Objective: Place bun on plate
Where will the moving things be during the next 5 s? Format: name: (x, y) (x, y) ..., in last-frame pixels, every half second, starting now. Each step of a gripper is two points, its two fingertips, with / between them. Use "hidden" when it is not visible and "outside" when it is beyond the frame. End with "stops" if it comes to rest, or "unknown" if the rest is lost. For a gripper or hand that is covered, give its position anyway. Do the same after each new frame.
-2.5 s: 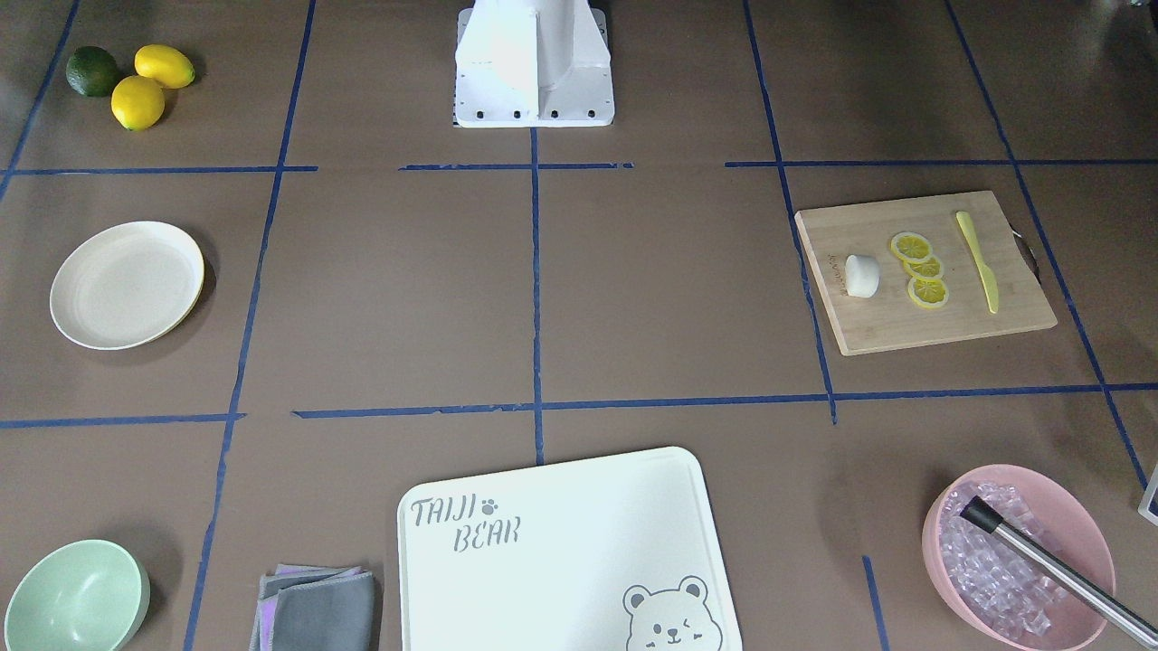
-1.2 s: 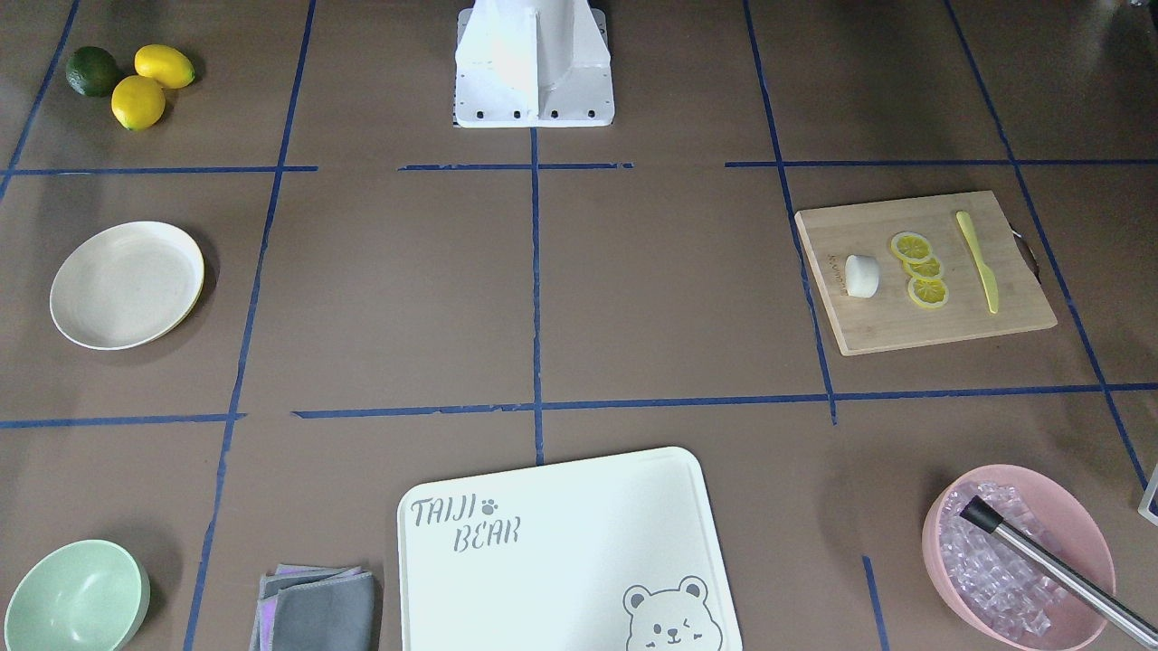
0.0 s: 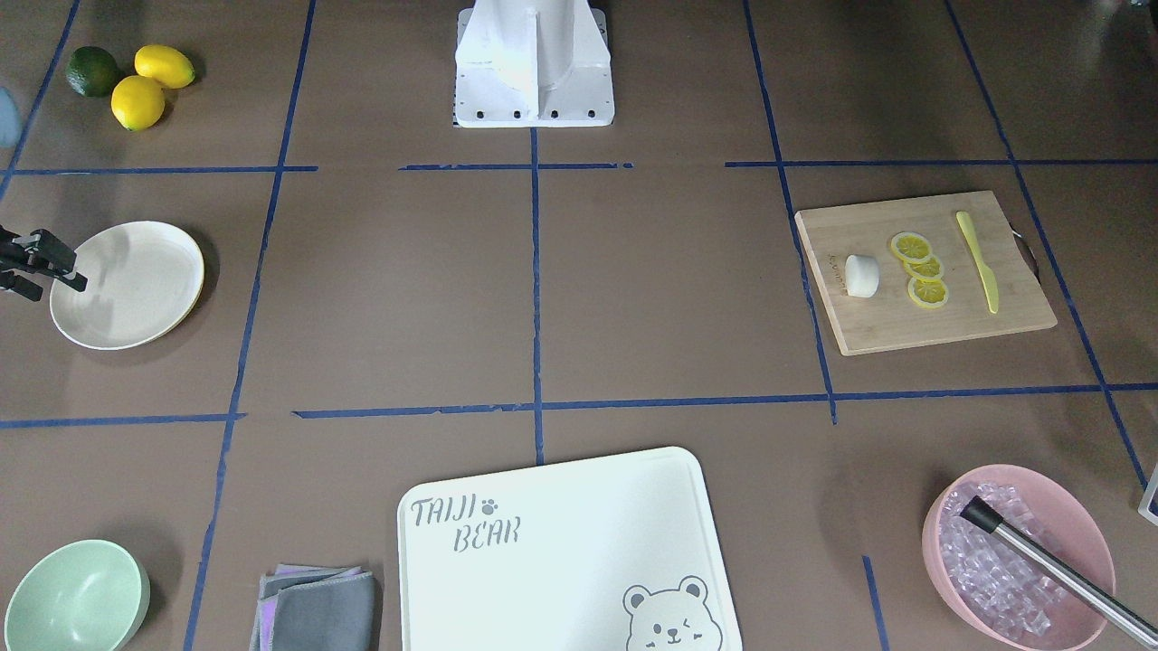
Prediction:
round white plate: (127, 284) (145, 279) (235, 281) (334, 285) (430, 288) (508, 292) (535, 294) (541, 296) stops
robot's right gripper: (80, 286)/(44, 294) (82, 290)/(79, 291) (123, 282)/(119, 284) (239, 312)/(236, 314) (378, 304)/(375, 305) (453, 299)/(450, 300) (483, 306)/(480, 307) (481, 312)/(443, 318) (377, 339)/(304, 355) (104, 373)/(13, 409) outside

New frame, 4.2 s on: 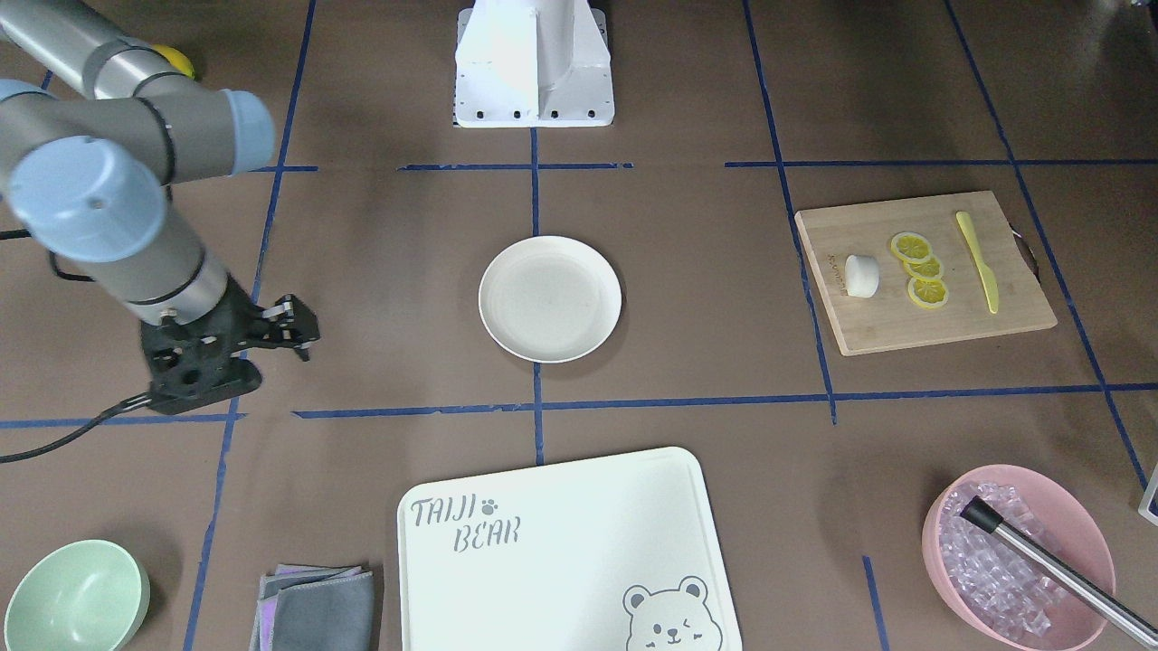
small white bun: (863, 275) (863, 275) (863, 275) (863, 275) (863, 275) (863, 275) (863, 275) (850, 282) (732, 293) (627, 302) (589, 307)
robot's left gripper: outside outside outside outside/(1093, 247) (978, 283)/(918, 272) (884, 281)/(827, 270) (871, 281)/(829, 273) (851, 283)/(838, 281) (764, 303)/(749, 302) (595, 303)/(578, 304) (560, 315)/(525, 316)
robot's right gripper: (305, 355)/(227, 377) (3, 366)/outside outside outside stops

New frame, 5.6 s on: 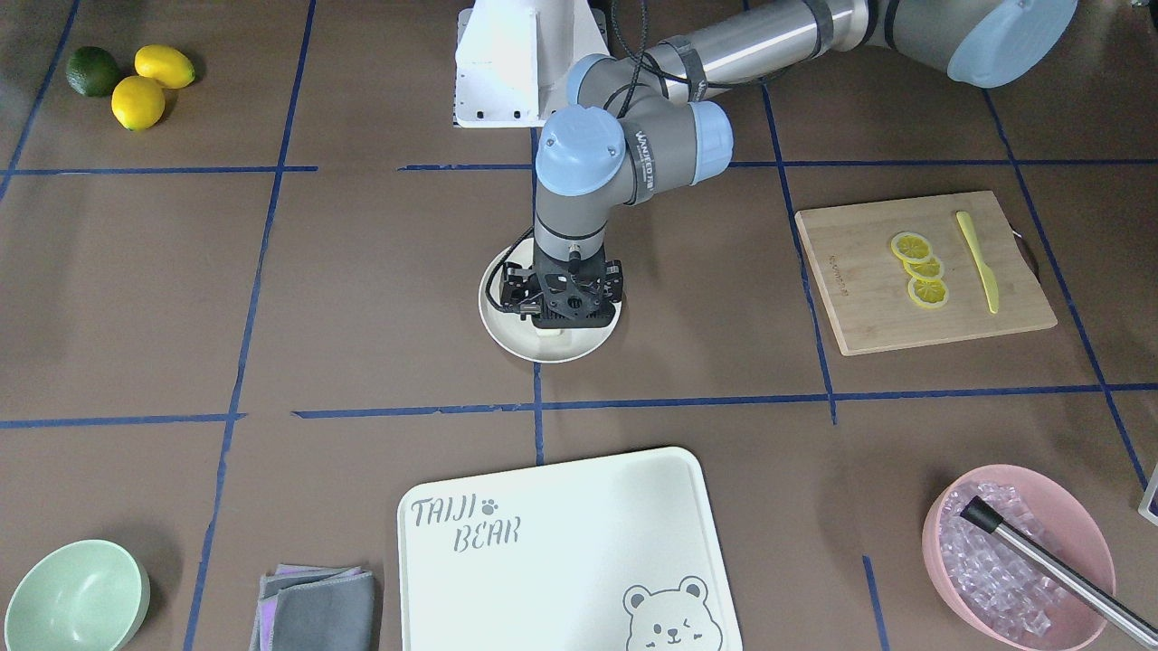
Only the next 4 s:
robot's left gripper: (587, 315)/(523, 317) (734, 309)/(664, 303) (1029, 315)/(953, 297) outside outside outside outside outside outside

